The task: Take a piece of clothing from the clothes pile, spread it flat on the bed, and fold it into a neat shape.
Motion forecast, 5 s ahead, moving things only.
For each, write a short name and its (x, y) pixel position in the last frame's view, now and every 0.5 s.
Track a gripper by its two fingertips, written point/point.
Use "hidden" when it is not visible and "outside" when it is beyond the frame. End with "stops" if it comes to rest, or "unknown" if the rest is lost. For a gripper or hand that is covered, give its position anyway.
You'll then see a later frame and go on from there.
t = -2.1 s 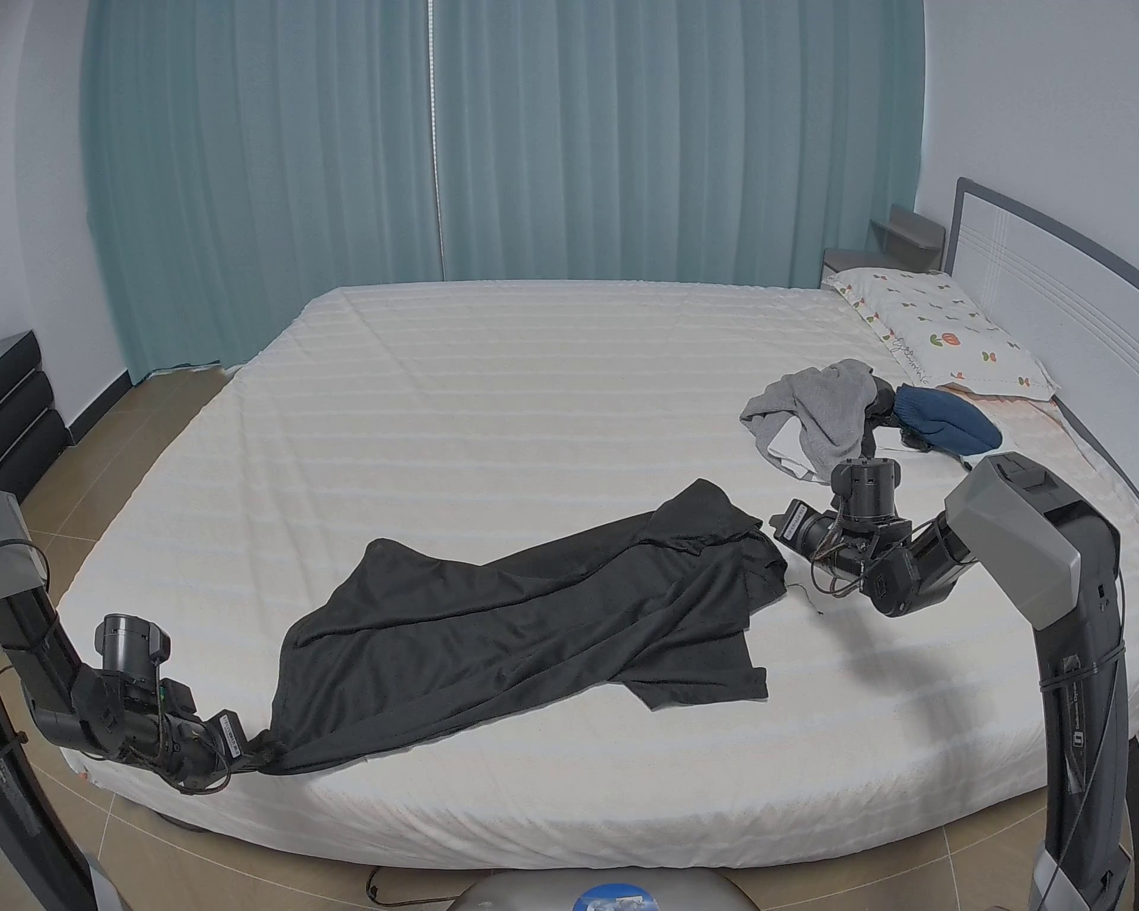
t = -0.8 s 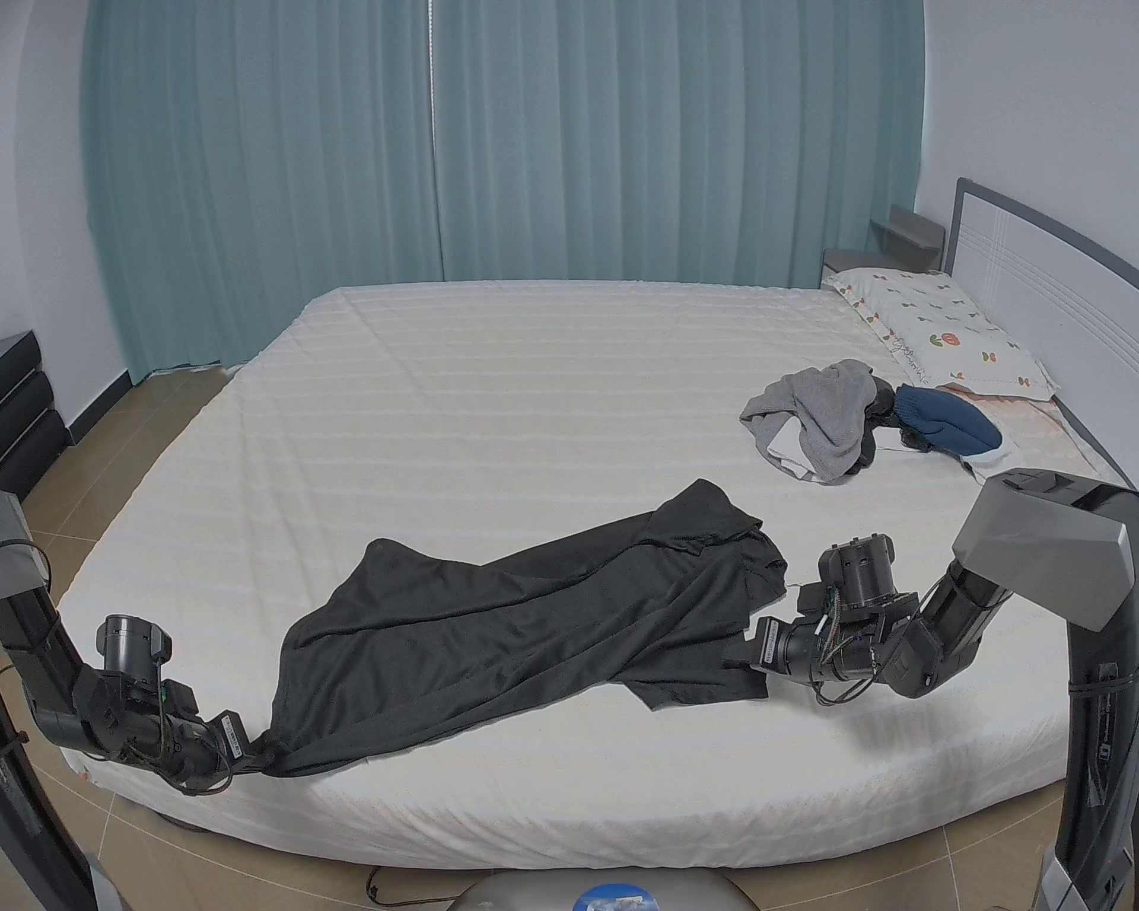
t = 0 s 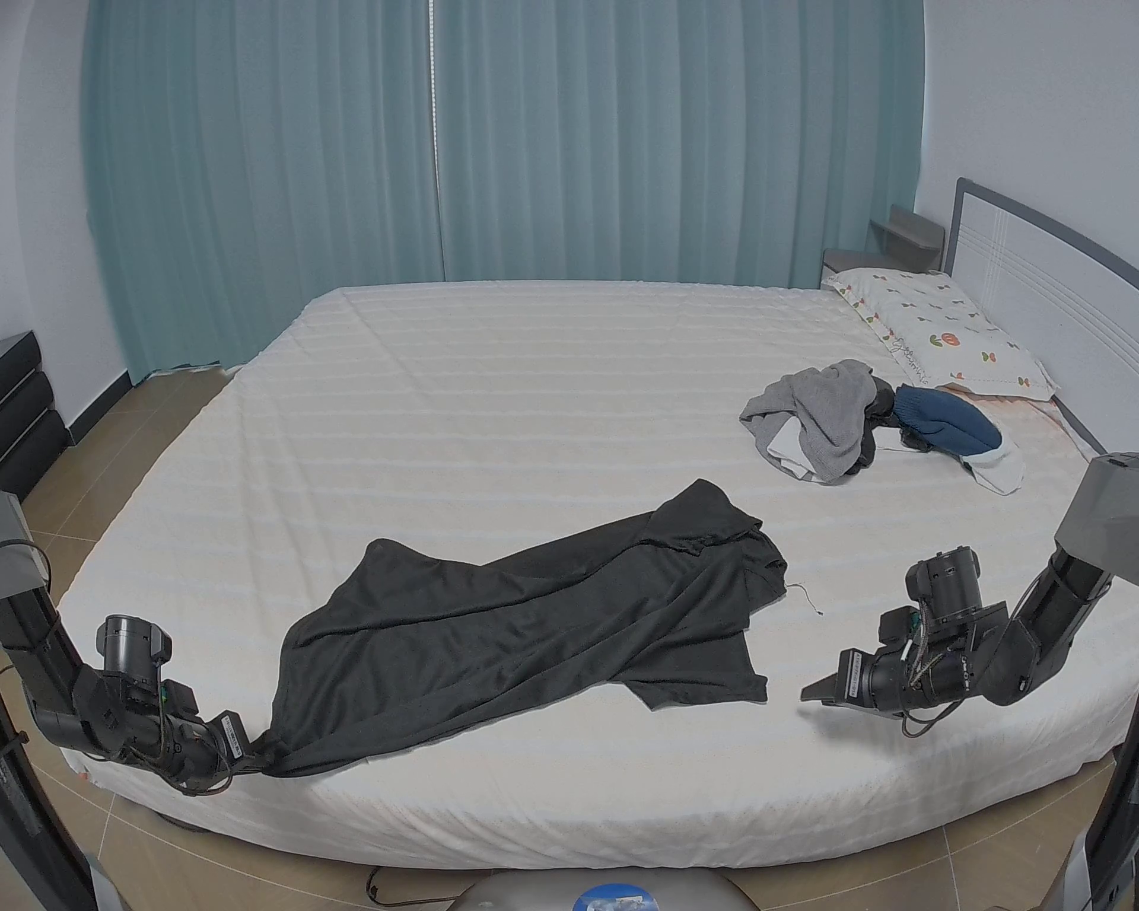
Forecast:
black T-shirt: (530, 630) (530, 630) (532, 632) (552, 658) (561, 677) (560, 681) (559, 681) (591, 683) (607, 706) (607, 727) (607, 735)
robot's left gripper: (264, 767)/(267, 765) (264, 767)/(267, 765) (264, 767)/(267, 765) (263, 762)/(266, 761) (269, 764)/(272, 763) (244, 777)/(301, 746) (238, 754)/(290, 712) (233, 738)/(282, 692) (238, 736)/(287, 688) (259, 687)/(308, 636) (327, 602)/(379, 550)
robot's right gripper: (794, 681)/(825, 690) (707, 648)/(768, 669) (747, 682)/(751, 683) (817, 750)/(821, 751) (828, 827)/(832, 827) (788, 776)/(849, 782) (784, 681)/(834, 721) (789, 663)/(831, 711) (790, 668)/(831, 717) stops

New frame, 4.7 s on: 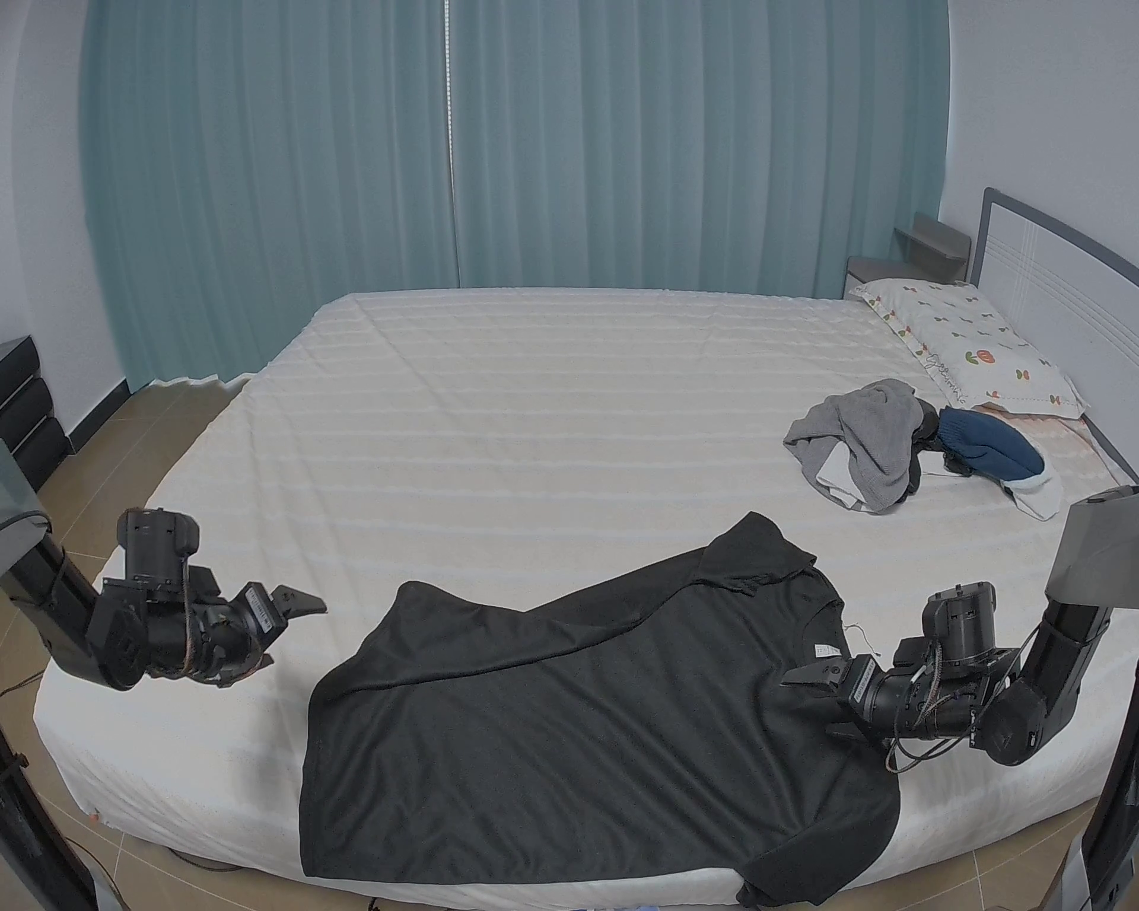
black T-shirt: (607, 735) (607, 735) (607, 735) (606, 734) (603, 728) (596, 705) stops
robot's left gripper: (280, 650)/(332, 599) (356, 587)/(409, 537) (381, 599)/(428, 549) (408, 601)/(430, 579) (389, 552)/(392, 549) (366, 510)/(368, 507) (357, 508)/(360, 506) (361, 523)/(363, 520) (361, 533)/(363, 530) stops
robot's right gripper: (788, 672)/(830, 720) (781, 675)/(823, 722) (770, 689)/(814, 732) (770, 691)/(814, 734) (770, 690)/(814, 733) (772, 683)/(813, 730) (806, 608)/(838, 660) (783, 542)/(823, 589) (714, 546)/(764, 584) (716, 481)/(763, 518) (770, 449)/(815, 485)

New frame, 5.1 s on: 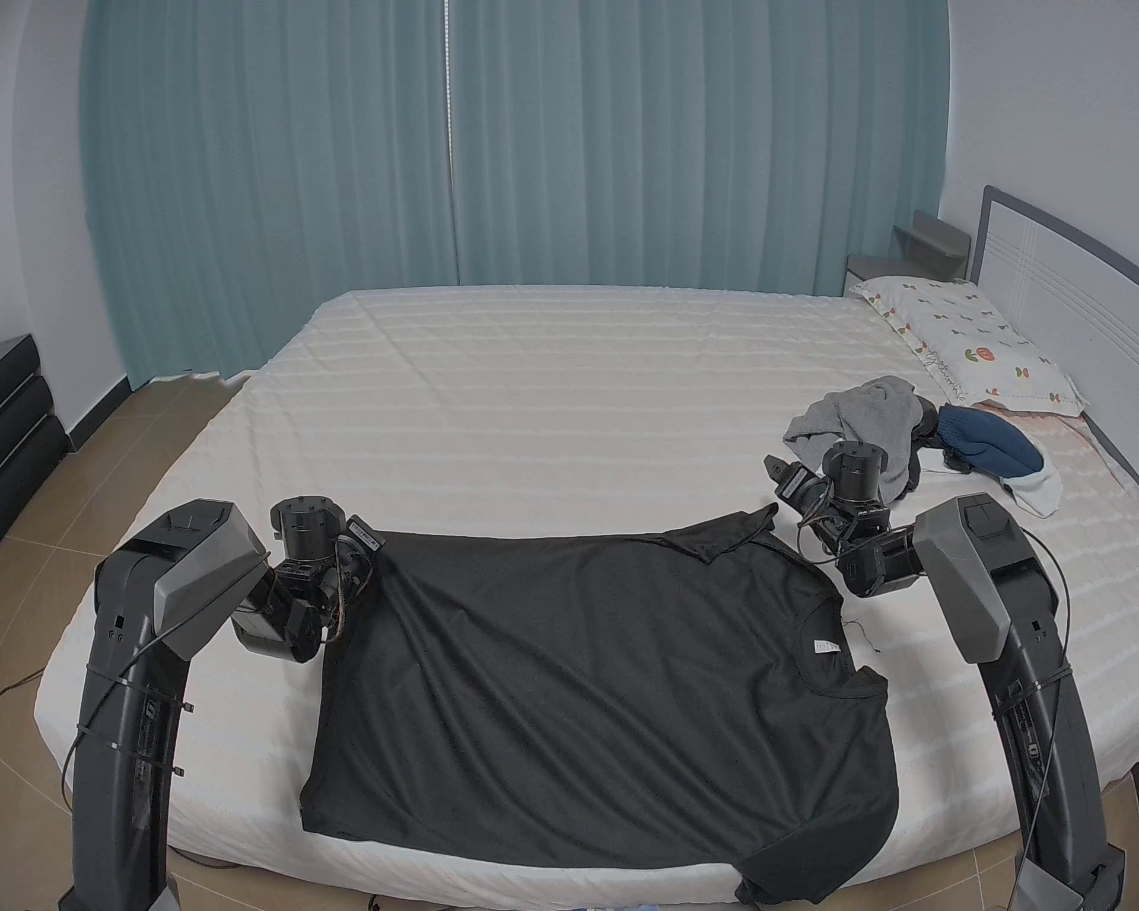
black T-shirt: (596, 699) (596, 699) (596, 699) (596, 699) (597, 698) (601, 686) (605, 667) (605, 671) (605, 673) (605, 673) (604, 656)
robot's left gripper: (361, 538)/(363, 536) (361, 539)/(364, 536) (361, 538)/(363, 536) (361, 539)/(363, 536) (361, 537)/(364, 535) (353, 521)/(355, 518) (349, 507)/(351, 504) (350, 524)/(361, 510) (334, 547)/(371, 499) (325, 566)/(359, 512) (326, 642)/(363, 581)
robot's right gripper: (774, 461)/(819, 496) (789, 518)/(837, 543) (786, 522)/(836, 546) (773, 536)/(825, 555) (799, 537)/(802, 537) (810, 493)/(813, 494) (819, 472)/(822, 473) (814, 501)/(818, 503) (805, 511)/(857, 533) (836, 559)/(887, 592) (846, 627)/(882, 679)

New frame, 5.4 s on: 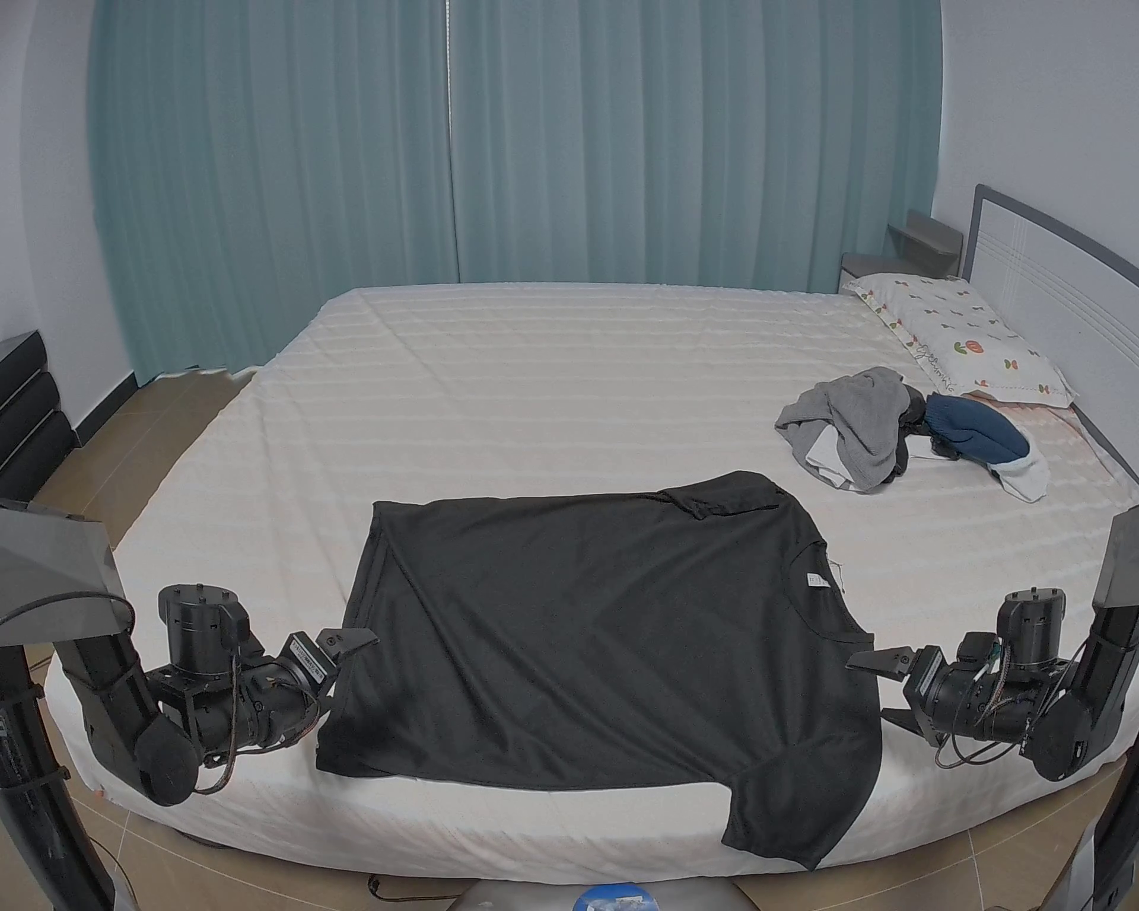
black T-shirt: (603, 642) (592, 638) (569, 643) (564, 644) (564, 644) (564, 644) (564, 644) (564, 644) (564, 644) (559, 648) (555, 651)
robot's left gripper: (331, 702)/(370, 641) (331, 721)/(373, 662) (278, 714)/(327, 664) (274, 735)/(320, 686) (291, 731)/(296, 727) (264, 751)/(267, 750) (252, 759)/(304, 723) (280, 757)/(330, 719) (277, 763)/(281, 762) (257, 774)/(260, 773) (251, 783)/(255, 782)
robot's right gripper: (855, 657)/(885, 707) (850, 682)/(882, 730) (845, 693)/(879, 739) (834, 714)/(871, 756) (832, 718)/(869, 759) (832, 719)/(870, 760) (829, 722)/(867, 763) (822, 729)/(862, 769) (822, 734)/(863, 771) (819, 743)/(864, 776) (805, 722)/(853, 753)

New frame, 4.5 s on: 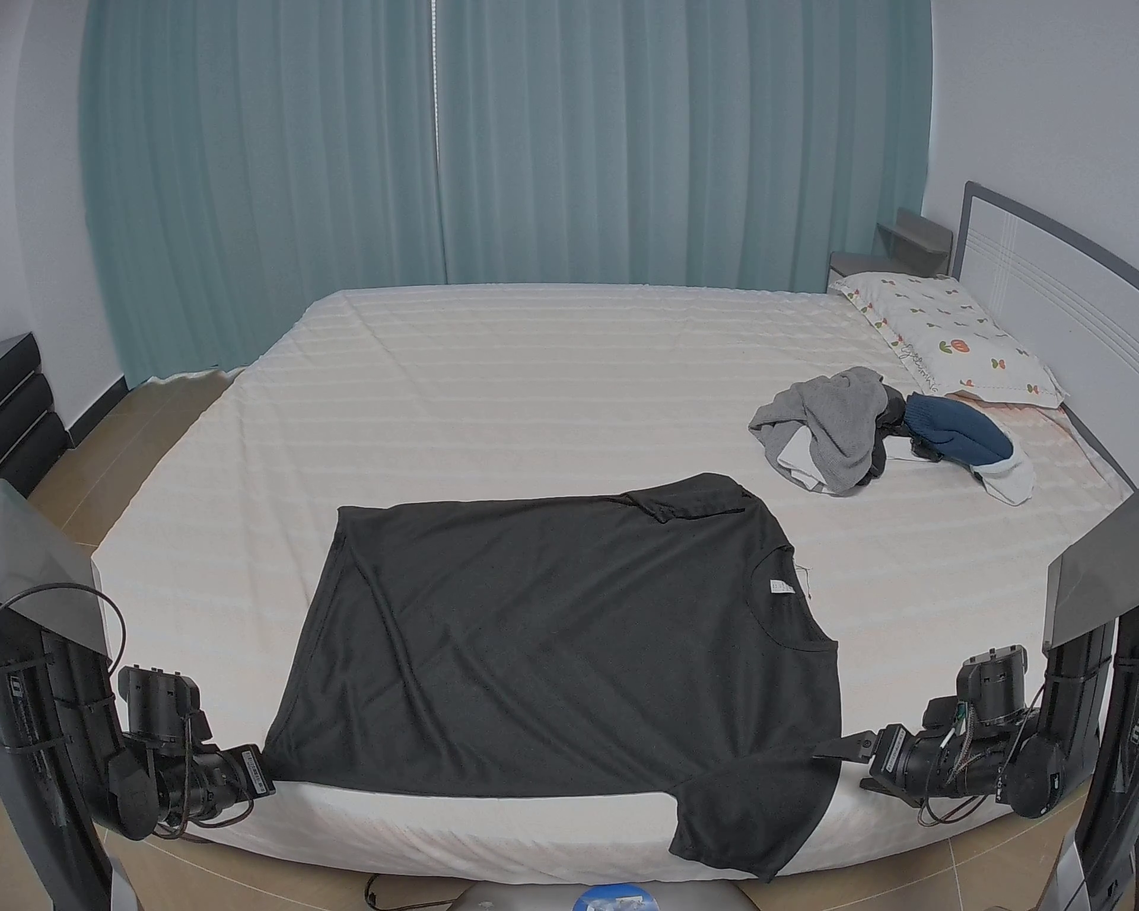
black T-shirt: (559, 648) (555, 651) (553, 653) (555, 653) (558, 656) (562, 660) (564, 664) (563, 664) (564, 664) (583, 668) (601, 671)
robot's left gripper: (257, 774)/(260, 773) (251, 783)/(255, 782) (251, 774)/(255, 773) (250, 772)/(254, 771) (245, 767)/(249, 766) (247, 769)/(251, 768) (243, 771)/(259, 767) (221, 739)/(282, 717) (215, 714)/(266, 679) (219, 711)/(266, 672) (225, 709)/(270, 668)
robot's right gripper: (819, 743)/(864, 776) (805, 722)/(853, 753) (799, 716)/(838, 743) (828, 744)/(831, 746) (848, 752)/(851, 754) (853, 767)/(857, 768) (847, 762)/(861, 768) (852, 693)/(887, 738) (857, 672)/(886, 723) stops

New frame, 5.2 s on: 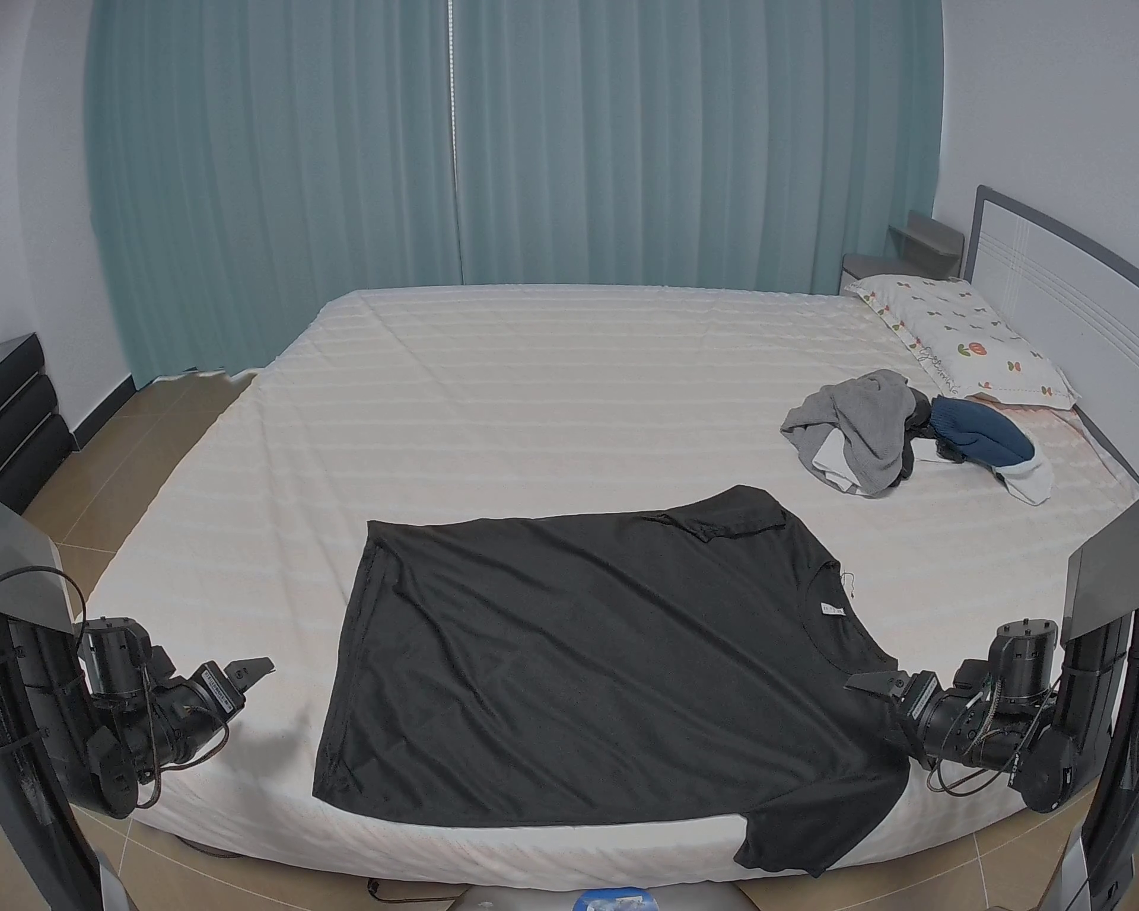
black T-shirt: (609, 673) (623, 679) (630, 695) (630, 699) (630, 699) (630, 699) (630, 699) (629, 698) (623, 691) stops
robot's left gripper: (226, 708)/(270, 666) (230, 714)/(274, 672) (243, 683)/(289, 643) (291, 593)/(338, 550) (363, 543)/(406, 498) (377, 560)/(420, 515) (380, 555)/(415, 519) (380, 529)/(382, 526) (370, 518)/(372, 516) (361, 536)/(384, 511) (335, 556)/(375, 506)
robot's right gripper: (855, 674)/(884, 725) (855, 674)/(884, 725) (852, 672)/(882, 722) (847, 676)/(878, 725) (835, 688)/(868, 736) (825, 698)/(860, 744) stops

